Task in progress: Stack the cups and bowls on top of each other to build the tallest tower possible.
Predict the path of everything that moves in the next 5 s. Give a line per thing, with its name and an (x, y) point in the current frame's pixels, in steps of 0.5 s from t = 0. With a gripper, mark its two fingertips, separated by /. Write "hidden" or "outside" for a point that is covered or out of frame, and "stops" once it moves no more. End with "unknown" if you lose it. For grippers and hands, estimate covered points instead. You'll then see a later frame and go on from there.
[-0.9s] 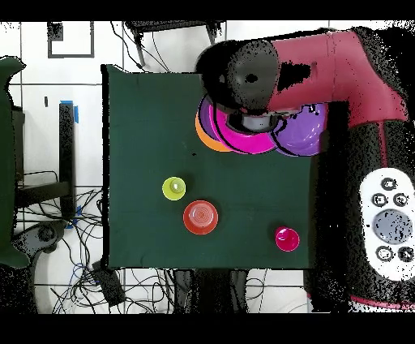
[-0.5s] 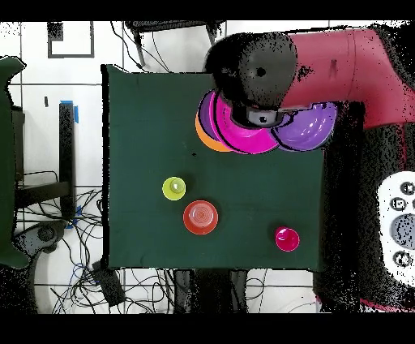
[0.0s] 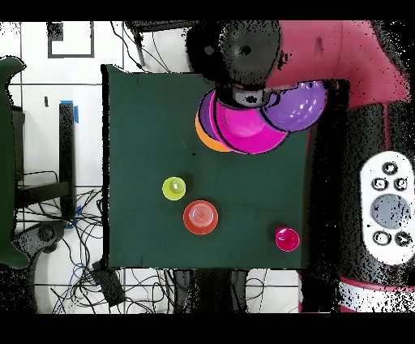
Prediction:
light purple bowl: (294, 101) (258, 80) (241, 66) (246, 60) (250, 61) (248, 71) (247, 77) (248, 79) (248, 80) (251, 86) (248, 96)
gripper: (250, 75)/(250, 75) (221, 58)/(221, 58) (216, 58)/(216, 58) (227, 55)/(227, 55) (227, 60)/(227, 60) (221, 74)/(221, 74) (223, 76)/(223, 76) (222, 70)/(222, 70) (222, 74)/(222, 74) (226, 84)/(226, 84) (218, 90)/(218, 90)

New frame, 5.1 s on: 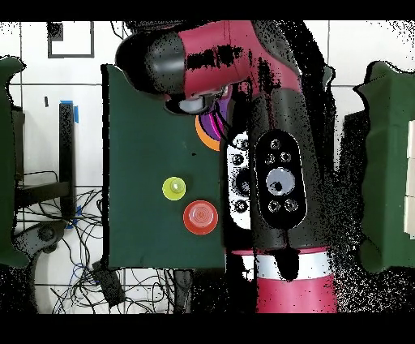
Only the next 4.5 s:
light purple bowl: (247, 99) (250, 102) (251, 104) (243, 116) hidden (332, 203) stops
large pink bowl: (250, 116) (250, 116) (250, 116) (244, 119) hidden (313, 190) stops
gripper: (218, 93)/(218, 93) (223, 98)/(223, 98) (224, 98)/(224, 98) (216, 96)/(233, 95) (215, 92)/(232, 91) (213, 86)/(230, 85) (205, 74)/(222, 74) (202, 76)/(219, 76) (202, 79)/(218, 79) (201, 77)/(216, 77)

